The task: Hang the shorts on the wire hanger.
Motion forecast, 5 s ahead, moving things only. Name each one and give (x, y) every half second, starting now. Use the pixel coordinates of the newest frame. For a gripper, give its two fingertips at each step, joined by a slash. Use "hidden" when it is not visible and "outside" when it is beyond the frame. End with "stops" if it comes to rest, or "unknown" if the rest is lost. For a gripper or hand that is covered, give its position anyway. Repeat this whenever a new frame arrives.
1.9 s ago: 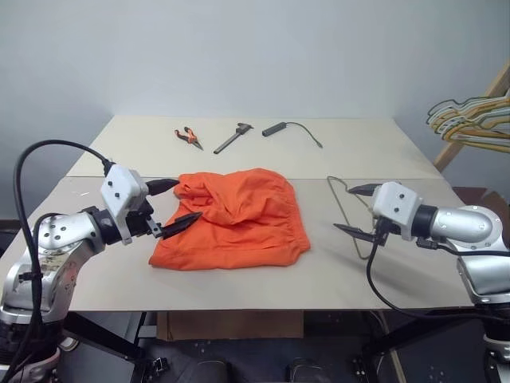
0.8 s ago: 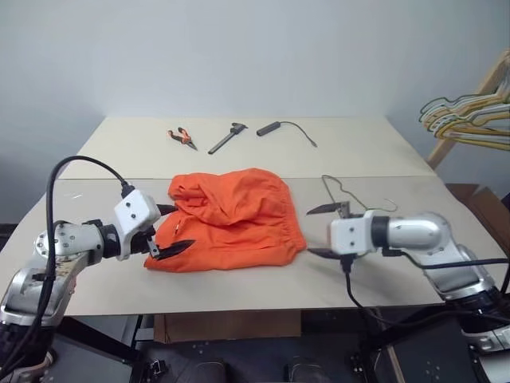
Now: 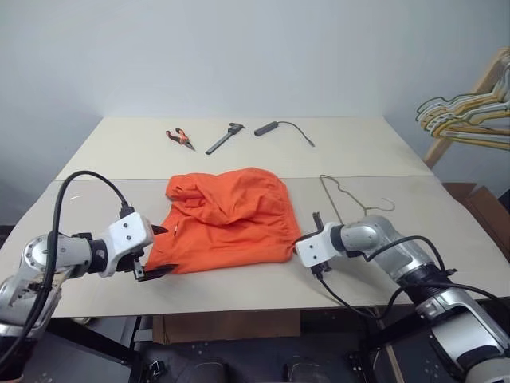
orange shorts: (226, 223) (224, 225) (222, 228) (223, 225) (224, 191) (231, 183) (228, 221) (232, 238) stops
green wire hanger: (351, 209) (351, 209) (351, 209) (350, 209) (345, 207) (341, 205) (348, 208) (348, 208) (347, 208) (346, 208) (346, 196)
left gripper: (169, 231)/(179, 265) (163, 249)/(170, 272) (157, 268)/(162, 278) (150, 267)/(153, 271) (149, 206)/(150, 210) (159, 202)/(159, 205) (155, 288)/(157, 291) (157, 276)/(154, 312) (187, 238)/(192, 278) (207, 221)/(213, 263) (210, 209)/(220, 247)
right gripper: (295, 242)/(296, 253) (296, 247)/(297, 255) (297, 252)/(298, 257) (300, 252)/(301, 256) (302, 205)/(302, 209) (300, 203)/(300, 206) (303, 241)/(304, 246) (318, 240)/(326, 269) (331, 218)/(330, 241) (337, 215)/(332, 229) (338, 214)/(336, 218)

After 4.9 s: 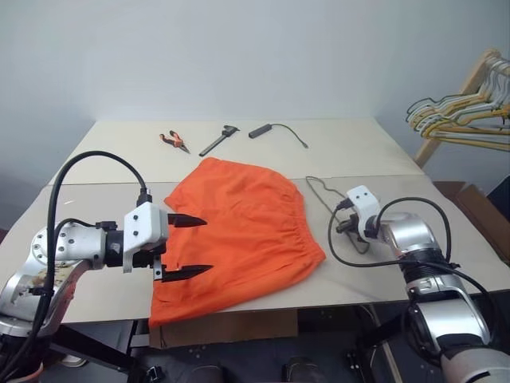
green wire hanger: (347, 211) (344, 138) (289, 125) (266, 123) (257, 125) (229, 116) (206, 107) (199, 105) (203, 107) (203, 106) (200, 103)
left gripper: (208, 223)/(214, 266) (217, 154)/(243, 172) (247, 131)/(259, 135) (254, 125)/(258, 125) (243, 124)/(245, 126) (212, 116)/(214, 118) (177, 111)/(180, 114) (164, 110)/(168, 113) (166, 111)/(170, 114) (167, 110)/(171, 113) (164, 106)/(169, 110)
right gripper: (338, 226)/(336, 230) (338, 167)/(336, 170) (297, 170)/(295, 173) (281, 174)/(279, 178) (284, 172)/(271, 188) (286, 174)/(269, 201) (270, 198)/(269, 212) (262, 205)/(263, 210) (258, 205)/(256, 209) (258, 207)/(256, 214) (258, 210)/(256, 216)

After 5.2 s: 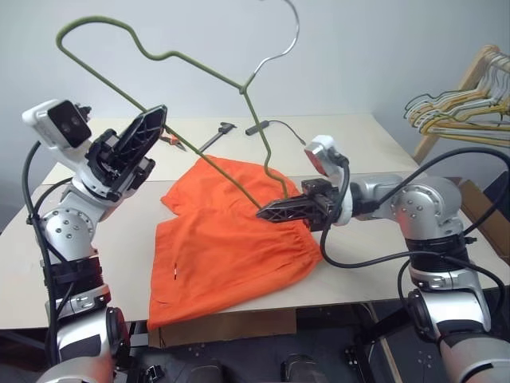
orange shorts: (228, 239) (228, 239) (228, 239) (225, 239) (222, 240) (219, 240) (224, 237) (230, 232) (224, 236) (219, 240) (217, 242)
green wire hanger: (199, 102) (249, 64) (343, 211) (339, 216) (334, 221) (325, 221) (315, 206) (307, 189) (289, 184) (271, 189) (263, 193)
left gripper: (163, 105)/(167, 109) (226, 184)/(229, 202) (214, 235)/(217, 272) (216, 237)/(217, 274) (217, 238)/(218, 276) (219, 240)/(219, 278) (219, 242)/(220, 279) (220, 230)/(222, 267) (217, 175)/(221, 211) (219, 153)/(217, 186) (227, 174)/(222, 195)
right gripper: (257, 211)/(256, 215) (270, 182)/(269, 185) (364, 259)/(363, 263) (362, 265)/(361, 268) (360, 270)/(359, 273) (351, 266)/(349, 269) (335, 249)/(334, 252) (327, 235)/(326, 237) (323, 227)/(322, 229) (319, 222)/(318, 225) (315, 222)/(314, 224)

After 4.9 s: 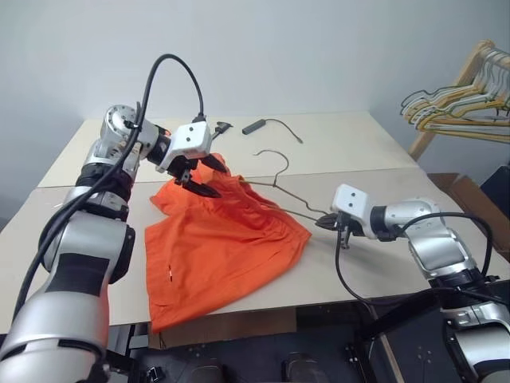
orange shorts: (218, 242) (215, 243) (214, 243) (213, 243) (212, 244) (207, 247) (204, 247) (203, 247) (221, 248) (234, 251) (251, 241)
green wire hanger: (264, 193) (258, 194) (256, 190) (253, 189) (251, 192) (250, 185) (248, 181) (247, 179) (236, 183) (232, 195) (244, 190)
left gripper: (227, 172)/(222, 196) (224, 182)/(225, 192) (224, 176)/(227, 188) (225, 173)/(230, 189) (220, 176)/(229, 192) (213, 170)/(224, 187) (211, 168)/(221, 185) (209, 167)/(221, 183) (196, 169)/(207, 185) (192, 178)/(202, 195) (203, 173)/(212, 189)
right gripper: (316, 222)/(315, 224) (313, 221)/(312, 224) (309, 220)/(308, 223) (306, 220)/(306, 223) (307, 216)/(305, 220) (344, 196)/(331, 210) (308, 236)/(296, 246) (286, 236)/(280, 240) (303, 228)/(301, 231) (315, 223)/(314, 227) (323, 190)/(321, 195)

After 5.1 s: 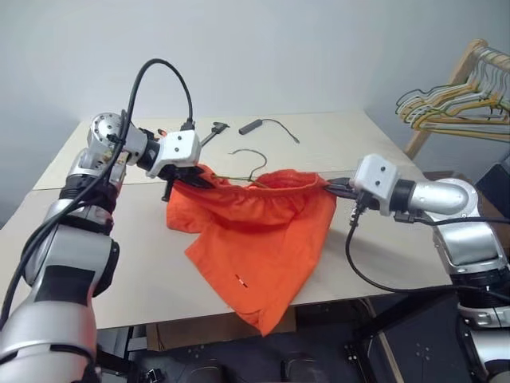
orange shorts: (255, 238) (255, 240) (255, 243) (251, 246) (249, 249) (257, 239) (266, 230) (269, 229) (271, 229) (275, 224) (280, 219)
green wire hanger: (247, 188) (253, 184) (252, 187) (246, 191) (241, 195) (248, 191) (257, 185) (257, 182) (257, 179) (262, 171) (277, 158)
left gripper: (206, 172)/(215, 188) (212, 168)/(221, 183) (211, 170)/(220, 186) (206, 173)/(215, 189) (202, 176)/(211, 192) (206, 174)/(215, 191) (214, 172)/(223, 188) (214, 172)/(224, 188) (214, 172)/(225, 187) (211, 163)/(221, 182) (202, 142)/(206, 172)
right gripper: (325, 182)/(323, 188) (313, 189)/(308, 206) (306, 194)/(298, 223) (312, 207)/(303, 233) (314, 218)/(306, 235) (316, 194)/(312, 202) (312, 179)/(308, 187) (315, 176)/(306, 191) (318, 173)/(305, 195) (321, 175)/(311, 190) (331, 173)/(323, 183)

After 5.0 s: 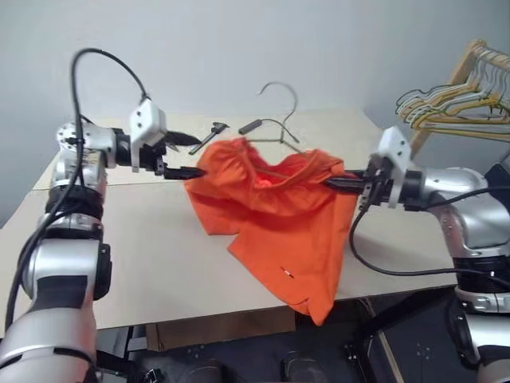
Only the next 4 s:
orange shorts: (280, 219) (325, 212) (375, 209) (438, 210) (443, 211) (443, 214) (446, 217) (447, 217) (452, 217)
green wire hanger: (277, 158) (342, 161) (414, 171) (500, 183) hidden hidden hidden hidden hidden
left gripper: (202, 142)/(206, 172) (201, 114)/(214, 150) (206, 100)/(223, 138) (209, 93)/(227, 130) (215, 97)/(233, 135) (217, 99)/(234, 138) (218, 100)/(236, 140) (214, 113)/(232, 151) (201, 141)/(218, 173)
right gripper: (331, 173)/(323, 183) (375, 169)/(367, 177) (420, 165)/(414, 173) (491, 169)/(484, 177) outside outside outside outside (381, 118)/(424, 114)

